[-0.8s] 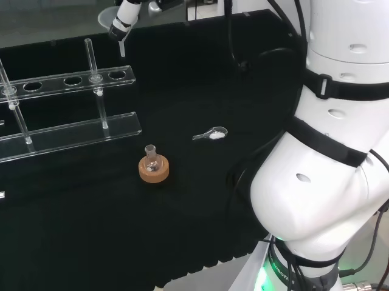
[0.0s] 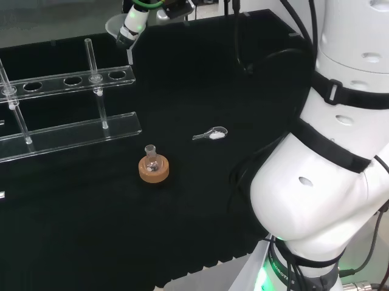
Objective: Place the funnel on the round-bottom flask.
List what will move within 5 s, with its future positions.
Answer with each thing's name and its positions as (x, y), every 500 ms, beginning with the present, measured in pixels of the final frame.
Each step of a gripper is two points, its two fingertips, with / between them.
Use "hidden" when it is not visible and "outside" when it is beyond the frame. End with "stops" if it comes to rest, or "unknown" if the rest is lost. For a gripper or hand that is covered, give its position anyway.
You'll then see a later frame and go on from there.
translucent plastic funnel: (126, 35) (135, 47) (143, 59) (146, 77) (148, 94) (146, 105) (145, 109) (145, 112) (145, 115) (147, 119) (149, 122)
robot gripper: (122, 46)/(126, 36) (130, 58)/(135, 49) (139, 71)/(143, 61) (142, 88)/(146, 79) (143, 105)/(147, 95) (140, 116)/(145, 106) (140, 120)/(144, 110) (139, 123)/(144, 114) (140, 126)/(144, 117) (141, 129)/(146, 119) (143, 132)/(147, 122)

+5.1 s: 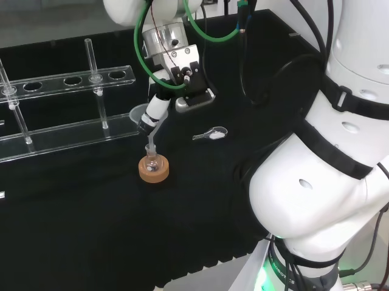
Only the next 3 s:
translucent plastic funnel: (149, 123) (145, 119) (148, 129) (149, 135) stops
robot gripper: (143, 133)/(147, 123) (139, 129)/(143, 119) (140, 139)/(145, 129) (141, 145)/(145, 136) (141, 147)/(145, 137) (140, 150)/(145, 140) (137, 147)/(145, 137)

